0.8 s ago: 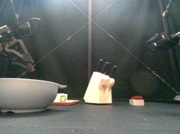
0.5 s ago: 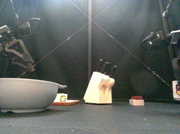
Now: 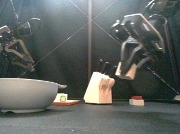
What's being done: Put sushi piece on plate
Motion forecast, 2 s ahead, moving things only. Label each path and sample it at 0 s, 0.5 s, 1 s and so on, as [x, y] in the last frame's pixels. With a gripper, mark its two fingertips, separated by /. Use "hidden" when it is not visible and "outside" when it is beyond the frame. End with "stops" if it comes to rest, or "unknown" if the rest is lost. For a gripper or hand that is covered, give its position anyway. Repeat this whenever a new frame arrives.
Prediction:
white sushi piece: [126, 71] [99, 79] [71, 86] [67, 90] [63, 97]
right gripper: [122, 75]/[130, 72] [95, 81]/[102, 80] [68, 87]/[74, 89] [63, 90]/[71, 92] [59, 87]/[68, 90]

